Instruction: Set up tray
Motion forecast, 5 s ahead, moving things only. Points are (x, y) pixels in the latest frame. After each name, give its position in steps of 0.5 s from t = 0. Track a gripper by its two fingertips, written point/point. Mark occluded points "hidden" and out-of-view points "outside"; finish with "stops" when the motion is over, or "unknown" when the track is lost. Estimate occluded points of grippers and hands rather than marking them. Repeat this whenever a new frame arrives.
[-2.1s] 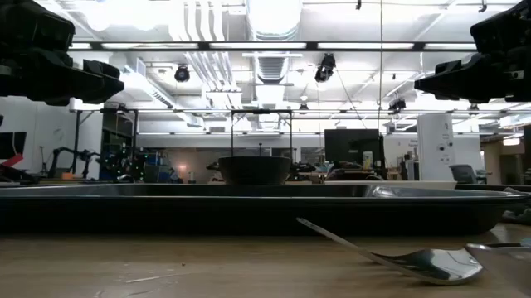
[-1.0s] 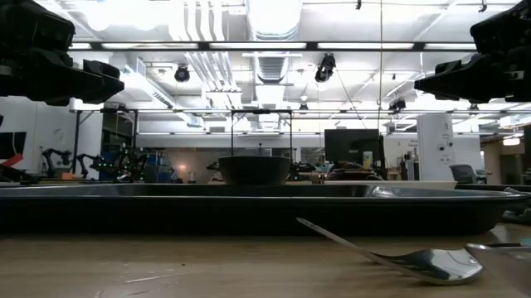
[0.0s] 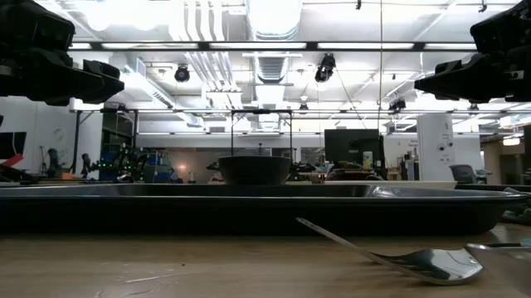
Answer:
robot's left gripper: (121, 86)/(107, 85) (121, 86)/(108, 85) (121, 86)/(107, 85) (121, 86)/(107, 85) (121, 86)/(107, 85) (121, 86)/(108, 85) (121, 86)/(108, 85) (121, 86)/(108, 85) (121, 84)/(108, 88) (123, 69)/(110, 66) outside

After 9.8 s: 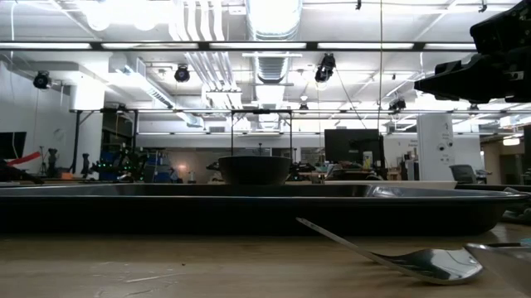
beige mug: hidden hidden hidden hidden (10, 91) (78, 113) (114, 143) (141, 155) (146, 160) (145, 163) (144, 165)
robot's left gripper: outside outside outside outside (22, 77)/(22, 77) (103, 103)/(103, 103) (120, 129)/(120, 129) (138, 144)/(138, 144) (144, 146)/(144, 146) (141, 147)/(141, 147) (132, 156)/(132, 156)

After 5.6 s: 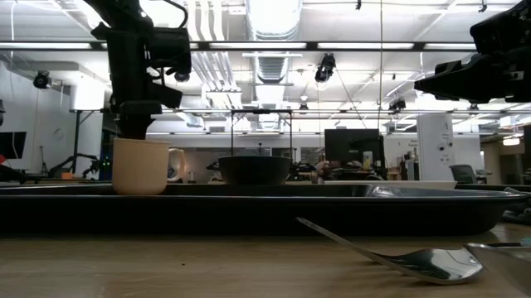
robot's left gripper: (139, 153)/(139, 153) (137, 153)/(137, 153) (137, 153)/(137, 153) (143, 152)/(143, 153) (144, 152)/(145, 152) (142, 153)/(143, 155) (141, 153)/(144, 156) (142, 152)/(148, 156) (159, 137)/(166, 139) (180, 117)/(188, 115) (205, 112)/(206, 109)

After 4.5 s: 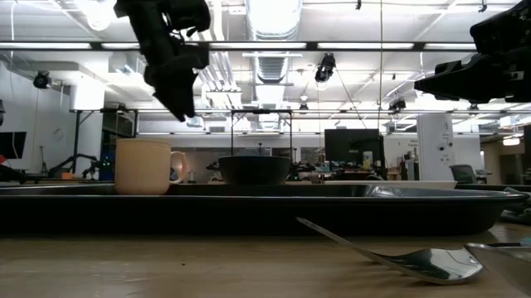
robot's left gripper: (180, 117)/(188, 115) (205, 112)/(206, 109) (228, 123)/(227, 124) (255, 117)/(254, 117) (244, 69)/(238, 57) (198, 53)/(187, 39) (179, 46)/(163, 31) (167, 42)/(148, 28) (141, 36)/(119, 20) (132, 43)/(108, 28) (132, 55)/(108, 42)
robot's right gripper: (418, 86)/(414, 87) (418, 86)/(414, 87) (418, 88)/(414, 88) (418, 87)/(414, 88) (418, 87)/(414, 88) (418, 87)/(414, 88) (418, 86)/(414, 87) (417, 85)/(413, 87) (417, 97)/(413, 98) stops

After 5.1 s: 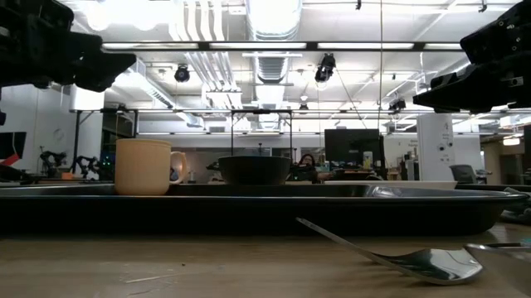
white plate: (390, 188) (390, 188) (390, 188) (390, 188) (390, 188) (390, 188) (390, 188) (390, 188) (390, 188) (386, 184) (380, 158)
robot's left gripper: (132, 58)/(107, 45) (132, 57)/(107, 44) (134, 67)/(109, 55) stops
robot's right gripper: (417, 101)/(413, 102) (415, 92)/(411, 94) (414, 87)/(410, 89) (411, 109)/(409, 109) (399, 122)/(398, 122) (390, 153)/(389, 151) (393, 179)/(391, 175) (395, 192)/(393, 188) (397, 198)/(396, 197) (387, 190)/(387, 190) (372, 159)/(372, 159)

